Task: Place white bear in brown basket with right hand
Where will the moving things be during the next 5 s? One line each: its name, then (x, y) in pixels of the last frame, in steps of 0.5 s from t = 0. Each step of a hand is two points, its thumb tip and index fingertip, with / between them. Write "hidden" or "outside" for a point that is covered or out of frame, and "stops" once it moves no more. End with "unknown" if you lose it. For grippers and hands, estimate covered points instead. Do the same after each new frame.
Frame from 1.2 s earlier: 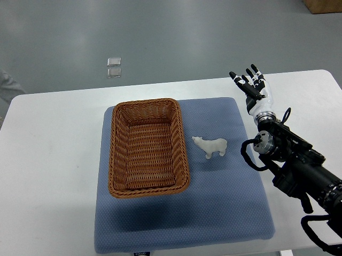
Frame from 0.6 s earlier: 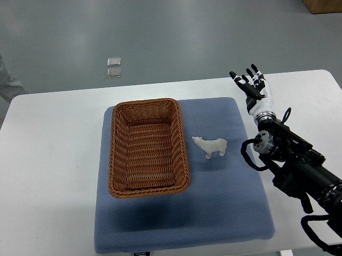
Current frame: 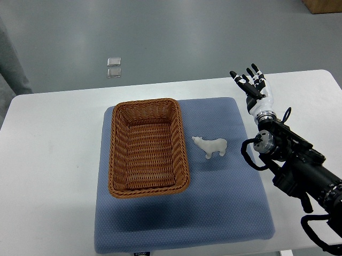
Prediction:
white toy polar bear: (211, 146) (211, 146) (211, 146) (211, 146) (211, 146) (211, 146) (211, 146) (211, 146) (211, 146) (209, 146) (209, 136)
black and white robot hand: (231, 72)/(253, 65) (236, 73)/(258, 65) (228, 77)/(244, 55) (220, 81)/(231, 45) (228, 106)/(215, 68) (228, 123)/(206, 88) (225, 138)/(199, 107) (221, 154)/(191, 126) (220, 156)/(193, 134) (218, 153)/(198, 137) (216, 142)/(203, 129)

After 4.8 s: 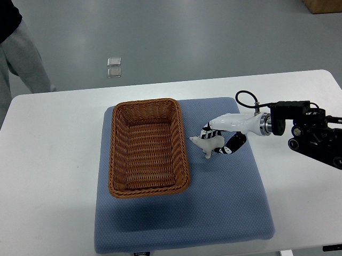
white toy polar bear: (208, 145) (210, 123) (168, 123) (135, 125) (142, 134) (145, 136) (143, 139) stops
black and white robot hand: (215, 150)/(202, 138) (217, 128)/(204, 115) (176, 128)/(161, 116) (144, 130)/(127, 119) (150, 139)/(134, 129) (155, 140)/(134, 127) (148, 135)/(119, 109) (166, 97)/(158, 65) (190, 61)/(206, 29) (214, 67)/(235, 49) (221, 77)/(241, 64)

